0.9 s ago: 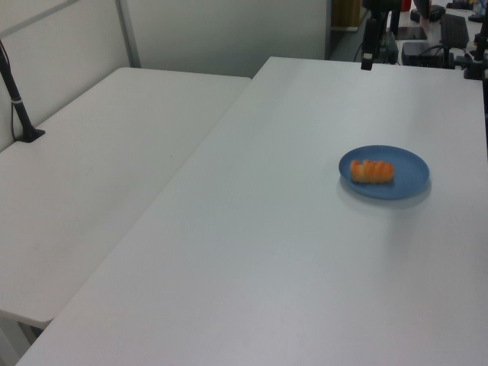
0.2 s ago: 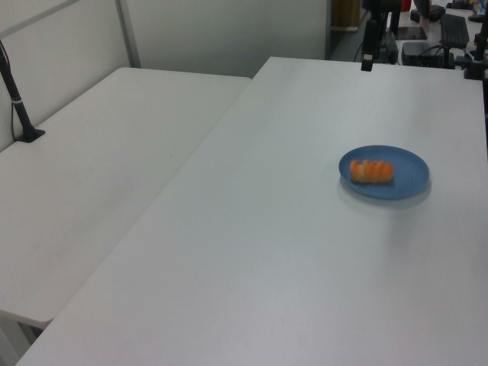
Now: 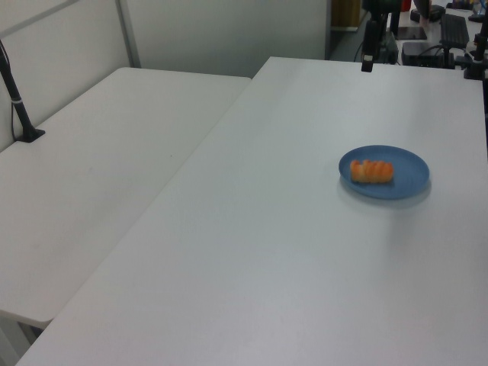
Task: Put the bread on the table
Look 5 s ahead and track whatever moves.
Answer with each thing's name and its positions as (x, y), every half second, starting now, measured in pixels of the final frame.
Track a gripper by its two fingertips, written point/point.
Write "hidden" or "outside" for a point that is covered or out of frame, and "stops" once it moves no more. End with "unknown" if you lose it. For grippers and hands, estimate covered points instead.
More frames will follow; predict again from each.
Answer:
golden bread roll: (372, 172) (372, 172) (372, 172) (372, 172) (372, 172) (372, 172) (373, 167) (371, 148) (347, 131) (304, 146) (261, 202)
gripper: (373, 60)/(366, 72) (372, 71)/(367, 83) (379, 103)/(378, 119) (386, 138)/(385, 155) (382, 160)/(381, 178) (381, 167)/(380, 183) (381, 172)/(380, 179) (386, 152)/(386, 158) (365, 124)/(365, 131) (315, 146)/(313, 154) (273, 202)/(270, 211)

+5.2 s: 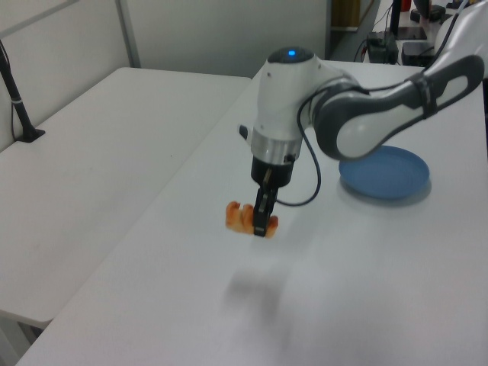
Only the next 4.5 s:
golden bread roll: (251, 220) (238, 259) (228, 267) (228, 277) stops
gripper: (263, 225)/(260, 234) (249, 264)/(246, 275) (239, 272)/(234, 284) (241, 270)/(234, 291) (243, 241)/(232, 267) (286, 149)/(271, 169) (341, 79)/(322, 93) (398, 44)/(376, 56) (378, 52)/(365, 65) (361, 58)/(356, 72)

